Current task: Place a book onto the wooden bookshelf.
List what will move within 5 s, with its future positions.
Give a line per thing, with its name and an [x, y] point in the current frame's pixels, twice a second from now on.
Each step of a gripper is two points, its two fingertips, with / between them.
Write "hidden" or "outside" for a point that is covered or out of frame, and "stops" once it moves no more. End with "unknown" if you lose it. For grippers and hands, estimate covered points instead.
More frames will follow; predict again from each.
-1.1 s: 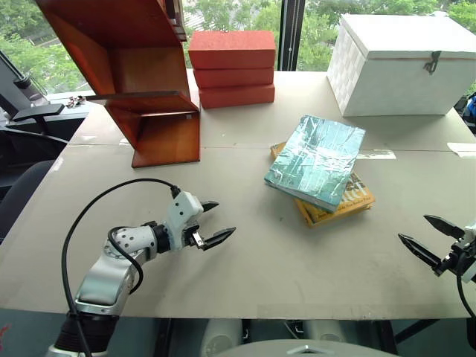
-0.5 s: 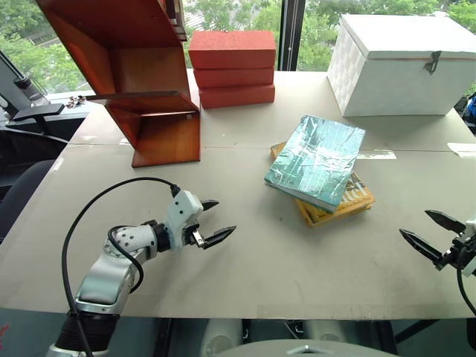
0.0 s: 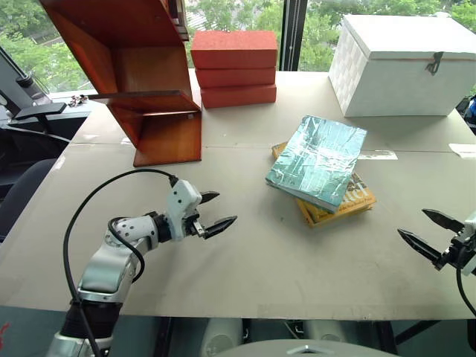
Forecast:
teal plastic-wrapped book: [318, 161] [321, 163] [324, 163] [330, 164] [341, 145] [354, 62] [278, 40] [186, 61] [173, 69] [163, 76] [159, 80]
left gripper: [220, 193]/[237, 216] [262, 171]/[268, 173] [283, 175]/[290, 169] [294, 173]/[299, 168] [296, 158]/[299, 155] [281, 86]/[283, 81] [212, 54]/[213, 42] [140, 70]/[141, 62] [127, 81]/[140, 88] [116, 92]/[143, 119] [145, 127]/[173, 159]
right gripper: [422, 210]/[397, 229] [402, 195]/[384, 223] [401, 190]/[381, 222] [409, 186]/[385, 219] [418, 172]/[393, 205] [430, 136]/[409, 165] [409, 108]/[394, 136] [385, 104]/[371, 132] [384, 110]/[369, 135] [383, 117]/[367, 142] [383, 140]/[366, 162]

